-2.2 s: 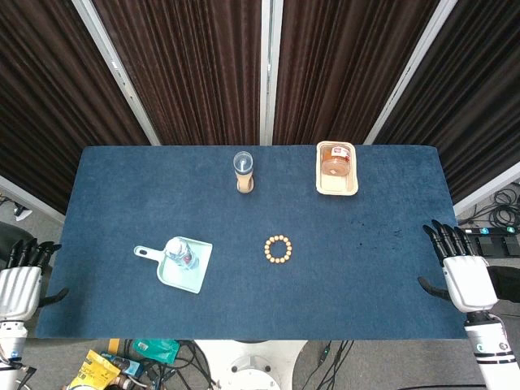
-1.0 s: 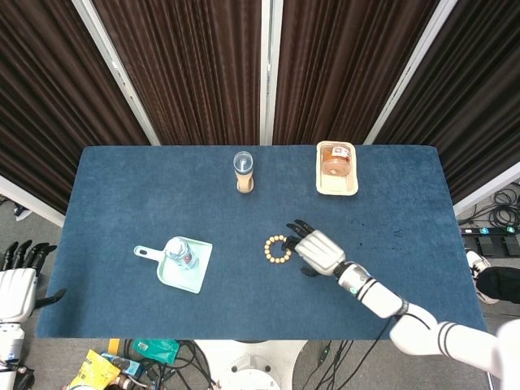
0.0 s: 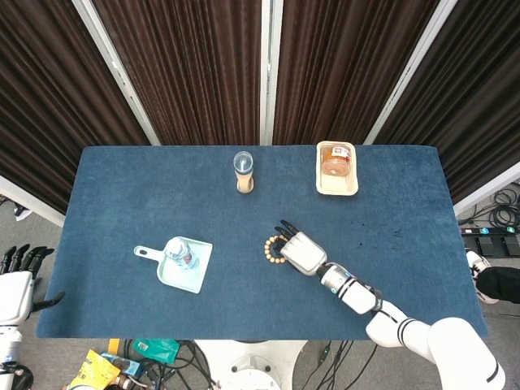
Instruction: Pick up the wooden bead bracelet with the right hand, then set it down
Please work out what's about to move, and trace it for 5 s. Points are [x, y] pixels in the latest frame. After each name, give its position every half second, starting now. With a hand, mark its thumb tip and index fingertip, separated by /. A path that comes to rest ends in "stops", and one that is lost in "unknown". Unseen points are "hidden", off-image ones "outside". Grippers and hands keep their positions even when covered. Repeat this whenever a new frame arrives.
wooden bead bracelet: [278, 249] [283, 246] [298, 239] [311, 237] [319, 241] [319, 242] [325, 239] [323, 240] [326, 237] [329, 231] [331, 225]
left robot hand: [64, 293]/[54, 249] [65, 293]/[54, 250] [69, 291]/[59, 248] [72, 291]/[63, 247] [73, 293]/[66, 248] [73, 294]/[66, 249] [74, 293]/[67, 248] [75, 292]/[67, 247] stops
right robot hand: [283, 256]/[275, 247] [288, 252]/[282, 243] [305, 242]/[301, 235] [324, 234]/[313, 233] [334, 232]/[312, 239] [323, 229]/[309, 243] [313, 220]/[307, 237] [314, 218]/[307, 236] [314, 215]/[308, 233] [317, 213]/[313, 227] [319, 211]/[314, 224]

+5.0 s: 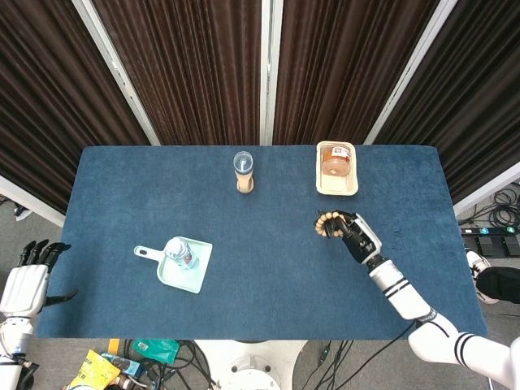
wooden bead bracelet: [331, 224] [331, 223] [328, 223] [326, 224] [323, 225] [320, 225] [321, 226] [323, 227] [327, 227] [328, 226] [332, 221]

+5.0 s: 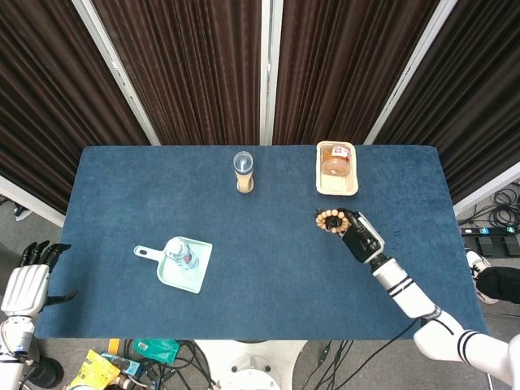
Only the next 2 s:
wooden bead bracelet: [332, 221] [337, 215] [339, 211] [332, 219] [300, 229]
right robot hand: [320, 210]/[314, 215] [347, 205]/[320, 208] [349, 202]/[322, 206] [337, 208]/[320, 221] [319, 239]/[314, 222]

